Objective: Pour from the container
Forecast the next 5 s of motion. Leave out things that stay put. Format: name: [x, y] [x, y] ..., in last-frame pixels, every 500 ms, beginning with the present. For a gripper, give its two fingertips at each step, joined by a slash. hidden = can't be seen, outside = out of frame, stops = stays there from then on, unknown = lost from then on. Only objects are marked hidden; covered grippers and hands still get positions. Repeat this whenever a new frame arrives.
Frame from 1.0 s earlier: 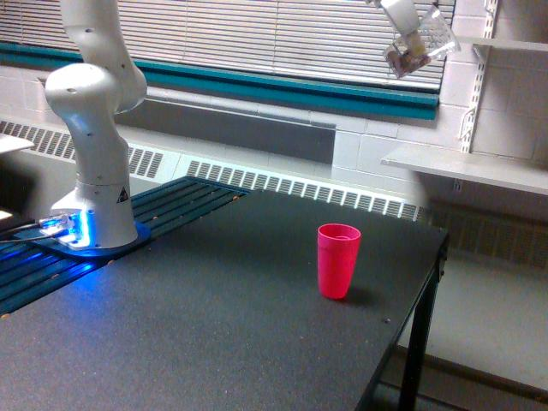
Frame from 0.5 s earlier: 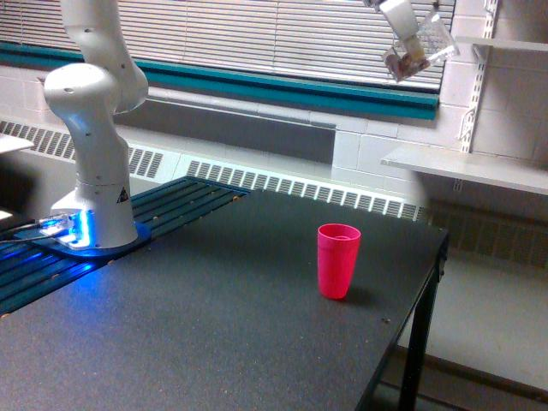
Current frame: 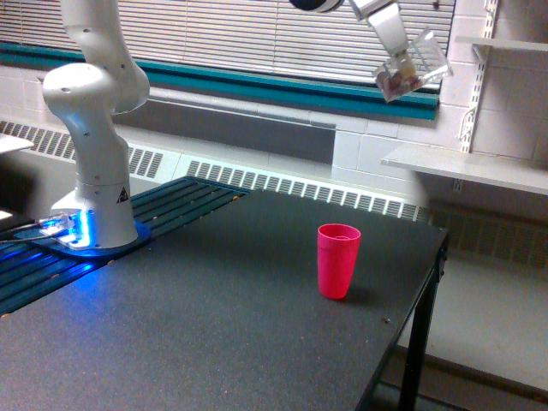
clear plastic container: [413, 67] [390, 91] [363, 117] [339, 140] [326, 157] [317, 171] [309, 185] [306, 191] [306, 195] [308, 198] [312, 198]
gripper: [409, 73]/[409, 73] [387, 99]/[387, 99] [360, 128]/[360, 128] [339, 145]/[339, 145] [324, 163]/[324, 163] [317, 176]/[317, 176] [309, 189]/[308, 189] [305, 194]/[305, 194] [306, 197]/[305, 197] [306, 199]/[306, 199] [310, 201]/[309, 201]

